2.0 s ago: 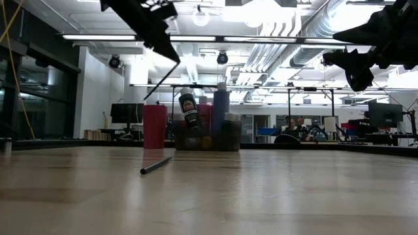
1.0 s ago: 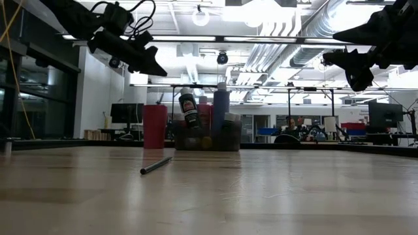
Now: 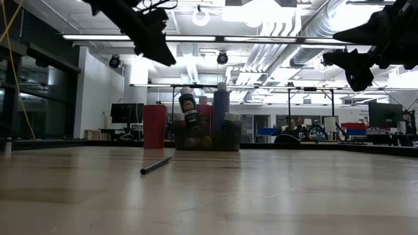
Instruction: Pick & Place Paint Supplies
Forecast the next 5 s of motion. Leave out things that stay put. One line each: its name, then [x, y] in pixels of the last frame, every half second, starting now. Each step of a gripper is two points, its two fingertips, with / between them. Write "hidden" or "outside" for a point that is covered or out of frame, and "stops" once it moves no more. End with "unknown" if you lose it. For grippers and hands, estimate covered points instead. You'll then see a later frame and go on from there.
thin black paintbrush: [157, 165] [157, 165] [157, 165] [157, 165] [157, 165] [157, 165] [157, 165] [157, 165] [157, 165] [152, 164] [143, 162]
robot's left gripper: [171, 66]/[175, 64] [155, 82]/[162, 76] [166, 109]/[181, 100] [179, 122]/[196, 112] [171, 139]/[191, 129] [157, 132]/[176, 127] [161, 140]/[181, 136] [156, 157]/[180, 153] [151, 165]/[175, 163] [151, 167]/[162, 166] [154, 168]/[155, 168]

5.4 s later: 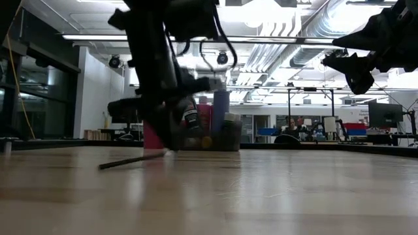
thin black paintbrush: [136, 160] [165, 99] [168, 78] [166, 74] [158, 85] [153, 104] [153, 124] stops
robot's left gripper: [172, 152]/[172, 152] [192, 83]/[192, 83] [189, 56]/[189, 56] [177, 49]/[177, 49] [163, 63]/[163, 63] [157, 73]/[160, 72] [168, 42]/[169, 37] [144, 36]/[135, 25] [113, 44]/[97, 35] [110, 71]/[99, 70] [111, 69]/[100, 68]

